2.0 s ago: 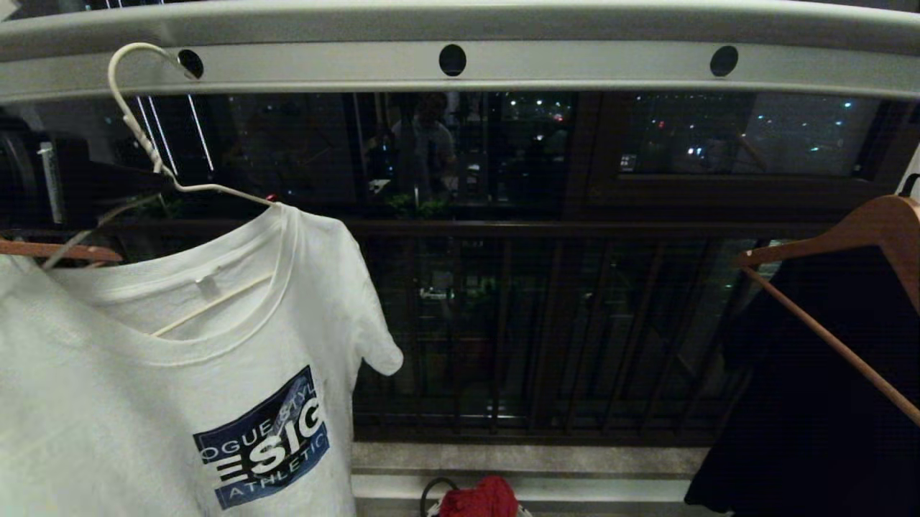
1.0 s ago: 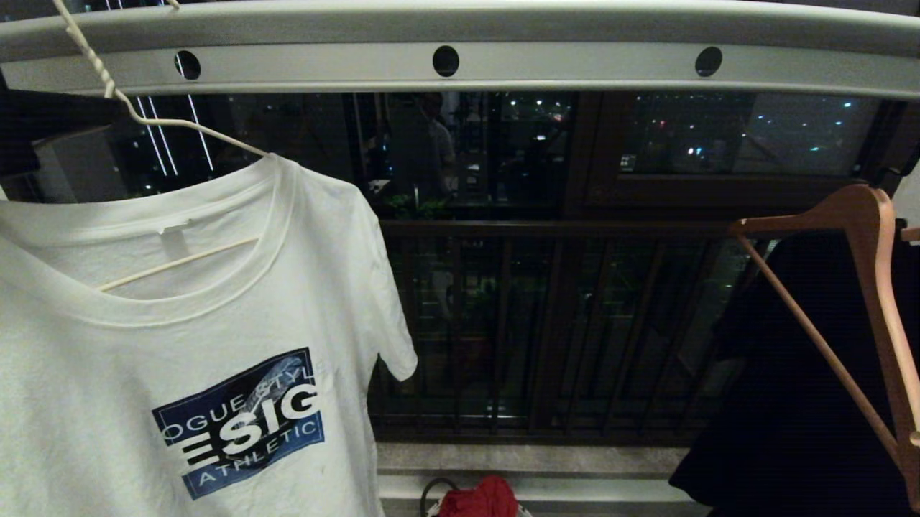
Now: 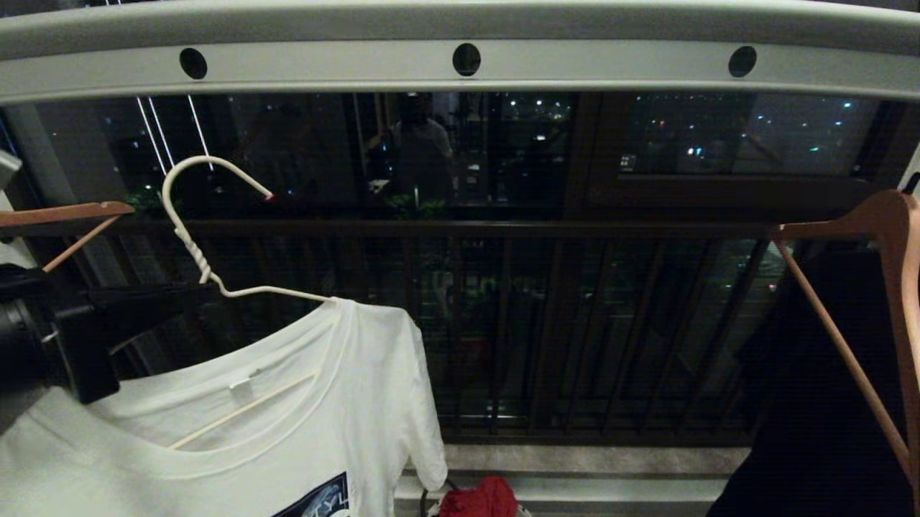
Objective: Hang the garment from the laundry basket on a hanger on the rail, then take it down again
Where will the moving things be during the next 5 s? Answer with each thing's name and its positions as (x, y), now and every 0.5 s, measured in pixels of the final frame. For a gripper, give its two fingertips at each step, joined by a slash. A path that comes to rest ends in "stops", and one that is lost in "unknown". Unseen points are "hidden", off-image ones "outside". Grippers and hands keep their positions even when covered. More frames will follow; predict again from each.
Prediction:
white printed T-shirt: (244, 452) (304, 456) (336, 457) (360, 455) (378, 449) (394, 442) (405, 439) (418, 439) stops
white wire hanger: (237, 342) (293, 356) (332, 359) (363, 359) (384, 359) (403, 359) (417, 358) (430, 361) (434, 363) stops
robot's left gripper: (217, 281)/(219, 282) (285, 312)/(287, 313) (332, 306)/(335, 307) (358, 310)/(360, 311) (374, 300)/(376, 301) (391, 315)/(394, 316) (409, 310)/(412, 311) (423, 318)/(426, 318) (432, 318)/(434, 319) (432, 313)/(435, 314) (432, 311)/(435, 312)
robot's right gripper: outside outside outside outside (751, 280)/(752, 280) (592, 334)/(593, 334) (548, 356)/(549, 356) (506, 365)/(527, 361) (476, 379)/(529, 366) (471, 365)/(535, 355) (471, 353)/(538, 345)

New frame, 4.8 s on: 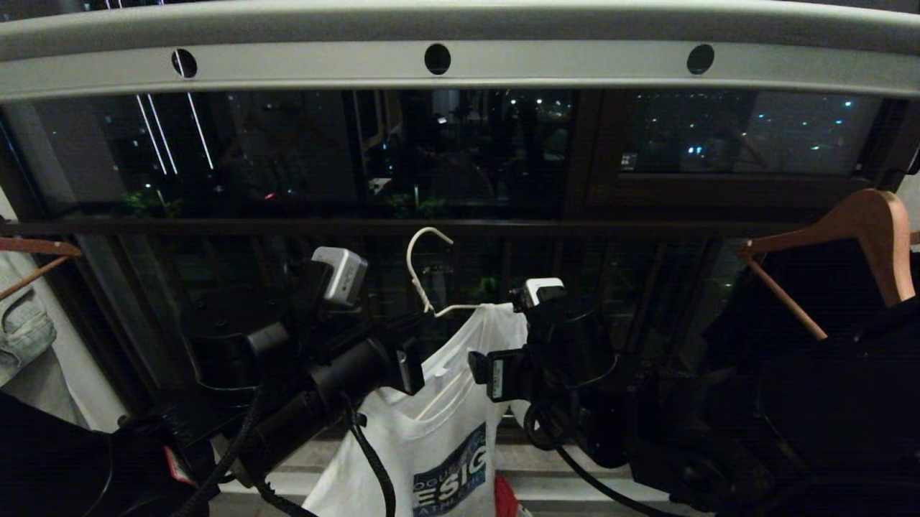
white printed T-shirt: (423, 435) (424, 438) (421, 439) (444, 437) (460, 431) (456, 428) (451, 431) (483, 430) (457, 500) hidden hidden
white wire hanger: (436, 356) (437, 358) (436, 359) (444, 368) (448, 373) (450, 371) (451, 371) (459, 342) (443, 345) (434, 355) (434, 367)
robot's left gripper: (432, 310)/(434, 310) (432, 310)/(435, 311) (430, 311)/(433, 311) (435, 323)/(438, 324) (436, 333)/(439, 334) (435, 331)/(438, 332) (436, 328)/(439, 329) (433, 323)/(436, 324) (427, 309)/(430, 309) (428, 292)/(430, 292) (431, 329)/(434, 330)
robot's right gripper: (471, 356)/(537, 347) (472, 349)/(537, 342) (505, 343)/(515, 342) (525, 327)/(527, 327) (546, 303)/(547, 303) (555, 293)/(556, 293) (561, 292)/(562, 292) (561, 294)/(562, 294) (528, 330)/(529, 330) (523, 337)/(524, 337) (526, 347)/(527, 347)

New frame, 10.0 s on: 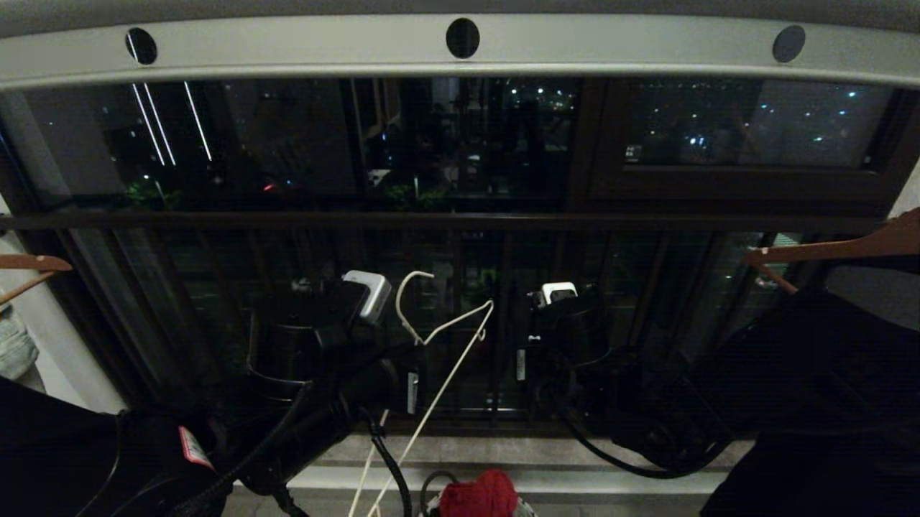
white wire hanger: (423, 391) (421, 391) (421, 391) (420, 391) (420, 391) (419, 389) (418, 390) (417, 393) (413, 394) (408, 392) (403, 390)

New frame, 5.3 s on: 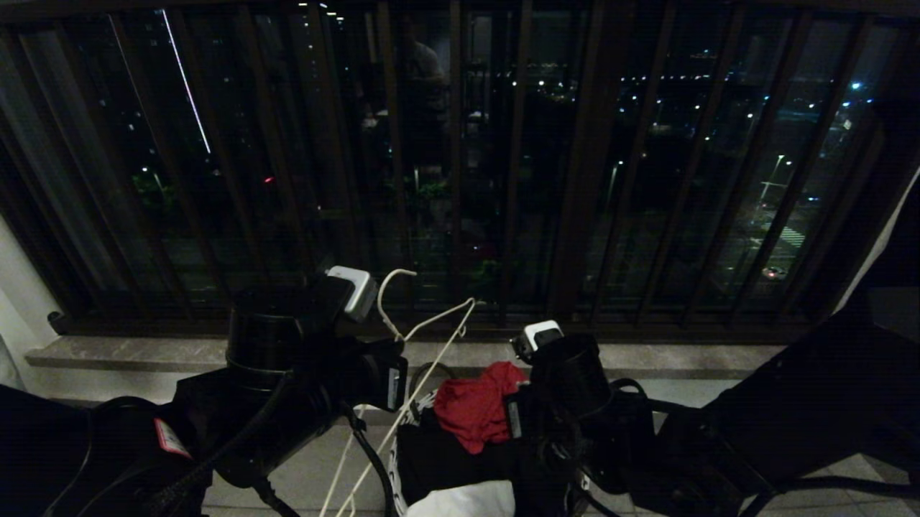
white wire hanger: (400, 389) (368, 377) (358, 371) (353, 367) (348, 364) (348, 368) (342, 364) (339, 363) stops
robot's left gripper: (402, 340)/(405, 341) (371, 323)/(373, 323) (357, 311)/(360, 311) (350, 301)/(353, 301) (352, 309)/(355, 310) (348, 320)/(351, 321) (345, 315)/(348, 316) (345, 313)/(348, 314) (343, 315)/(346, 315) stops
robot's right gripper: (522, 389)/(523, 388) (472, 452)/(473, 451) (479, 502)/(480, 501) outside outside/(491, 510) outside/(492, 502) outside/(495, 500) outside/(493, 506) outside/(493, 499) outside/(483, 508) outside

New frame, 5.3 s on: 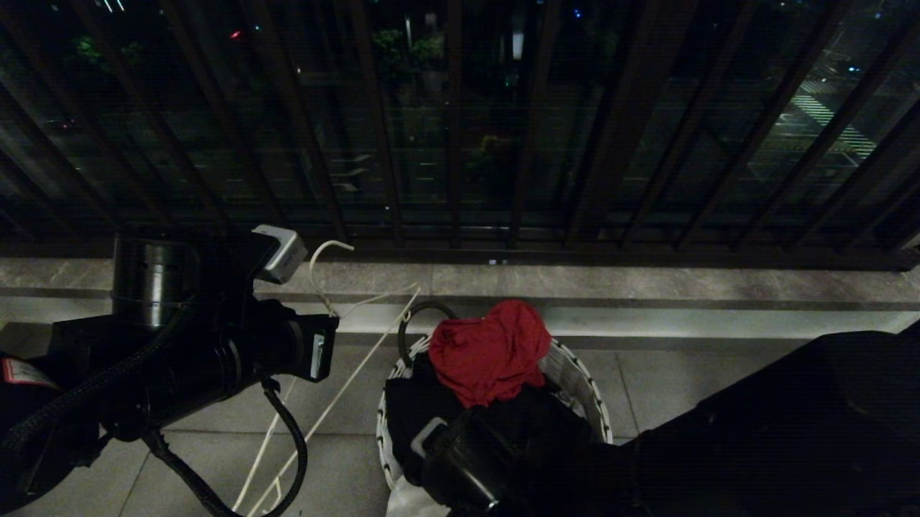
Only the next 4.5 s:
white printed T-shirt: (451, 498) (448, 500) (448, 500) (448, 500) (448, 500) (448, 500) (447, 500) (442, 495) (436, 471) (438, 445)
white wire hanger: (333, 366) (332, 368) (331, 368) (327, 364) (324, 363) (322, 363) (322, 362) (320, 361) stops
robot's left gripper: (338, 317)/(341, 318) (337, 318)/(340, 319) (336, 318)/(338, 318) (334, 314)/(337, 315) (329, 312)/(332, 313) (329, 312)/(331, 313) (327, 310)/(330, 311) (327, 310)/(330, 311) (325, 307)/(328, 308) (322, 302)/(325, 303)
robot's right gripper: (461, 500)/(462, 498) (475, 399)/(476, 398) (470, 456)/(482, 444) outside/(471, 490) outside/(459, 475) outside/(462, 479) outside/(448, 512) (441, 497)/(442, 496) (440, 428)/(441, 426) (468, 325)/(469, 324)

